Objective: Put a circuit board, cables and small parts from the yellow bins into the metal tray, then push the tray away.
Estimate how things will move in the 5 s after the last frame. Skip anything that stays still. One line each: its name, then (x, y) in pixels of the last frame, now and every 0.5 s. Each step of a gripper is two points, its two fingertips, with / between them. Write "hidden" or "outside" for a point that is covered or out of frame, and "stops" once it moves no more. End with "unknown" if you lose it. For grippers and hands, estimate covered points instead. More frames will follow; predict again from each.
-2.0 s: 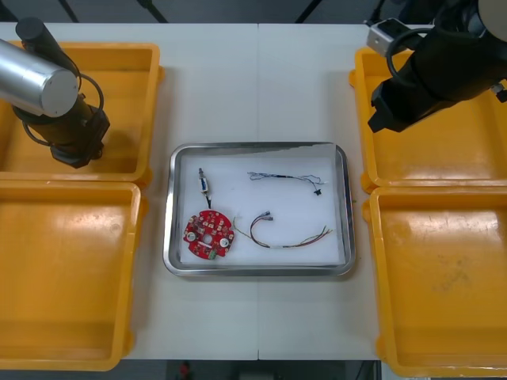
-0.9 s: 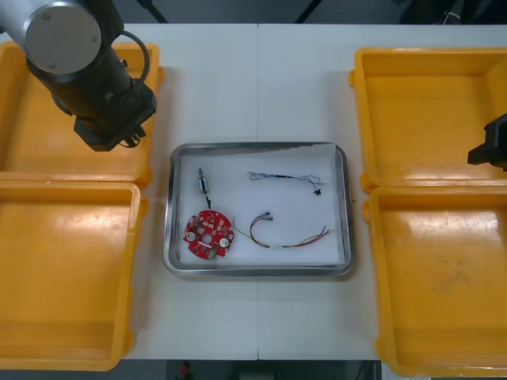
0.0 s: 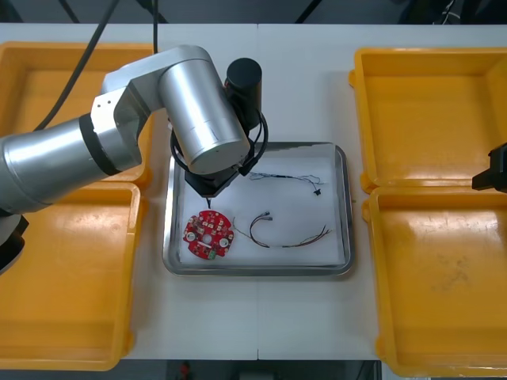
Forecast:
metal tray: (259, 209) (259, 209) (259, 209) (259, 209) (259, 209) (259, 209) (259, 209) (259, 209) (259, 209) (258, 206) (253, 190)
small brass part with black wire: hidden hidden hidden (233, 184) (233, 184) (233, 184) (233, 184) (233, 184) (233, 184) (232, 182) (228, 167)
round red circuit board: (209, 234) (209, 234) (209, 234) (209, 234) (209, 234) (209, 234) (209, 234) (209, 234) (209, 234) (208, 231) (204, 214)
small blue and silver part: (204, 185) hidden hidden (204, 185) (204, 185) (204, 185) (204, 185) (204, 185) (204, 185) (203, 182) (199, 169)
thin blue and black cable: (288, 178) (288, 178) (288, 178) (288, 178) (288, 178) (288, 178) (288, 178) (288, 178) (288, 178) (287, 175) (282, 161)
red and black cable: (279, 235) (279, 235) (279, 235) (279, 235) (279, 235) (279, 235) (279, 235) (279, 235) (279, 235) (278, 232) (273, 214)
left gripper: (217, 180)/(226, 173) (229, 188)/(238, 181) (227, 189)/(239, 180) (212, 180)/(224, 170) (153, 186)/(162, 175) (95, 191)/(101, 181) (37, 197)/(39, 186) (33, 202)/(34, 190) (37, 201)/(39, 190) (37, 206)/(40, 194) (37, 206)/(40, 194)
right gripper: (473, 177)/(472, 188) (473, 177)/(472, 188) (473, 177)/(472, 188) (472, 178)/(471, 189) (427, 199)/(425, 210) (381, 219)/(379, 230) (336, 240)/(333, 250) (283, 263)/(283, 275) (265, 266)/(265, 278) (257, 265)/(257, 272) (253, 246)/(253, 253)

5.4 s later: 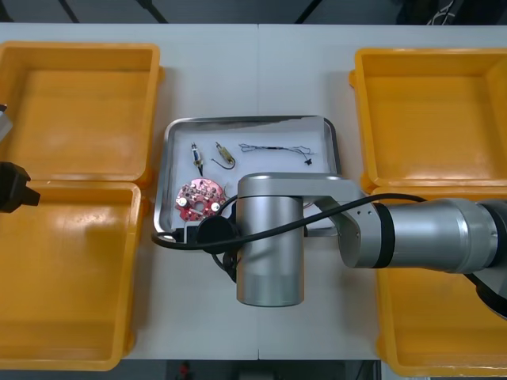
metal tray: (250, 177) (254, 136) (255, 104) (253, 86) (252, 68) (252, 61) stops
small brass part with black wire: (225, 155) (231, 116) (234, 86) (233, 68) (232, 51) hidden hidden (231, 46) stops
round red circuit board: (200, 200) (207, 157) (210, 123) (210, 105) (209, 87) (209, 81) stops
small blue and silver part: (196, 158) (204, 117) (208, 87) (208, 70) (208, 53) (208, 46) stops
thin blue and black cable: (279, 150) (282, 113) (283, 84) (281, 67) (279, 50) hidden hidden (278, 44) stops
red and black cable: (269, 200) (272, 158) (273, 126) (272, 108) (271, 90) (270, 84) stops
right gripper: (249, 231)/(249, 237) (252, 187)/(251, 192) (253, 152)/(252, 157) (252, 132)/(251, 137) (250, 112)/(249, 117) (264, 106)/(263, 113) (287, 110)/(287, 119) (336, 107)/(340, 116) (409, 113)/(414, 123) (451, 136)/(454, 147) (469, 165)/(471, 177)

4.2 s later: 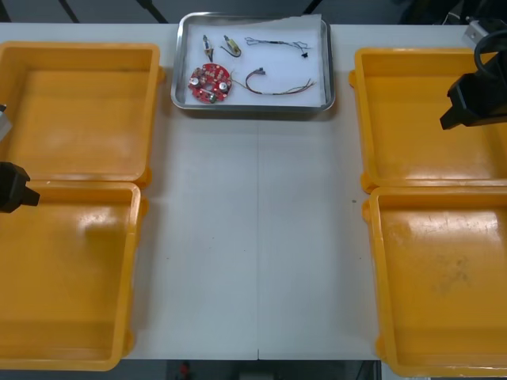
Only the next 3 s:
right gripper: (440, 119)/(444, 129) (458, 148)/(461, 159) (476, 177)/(478, 189) (480, 186)/(482, 197) stops

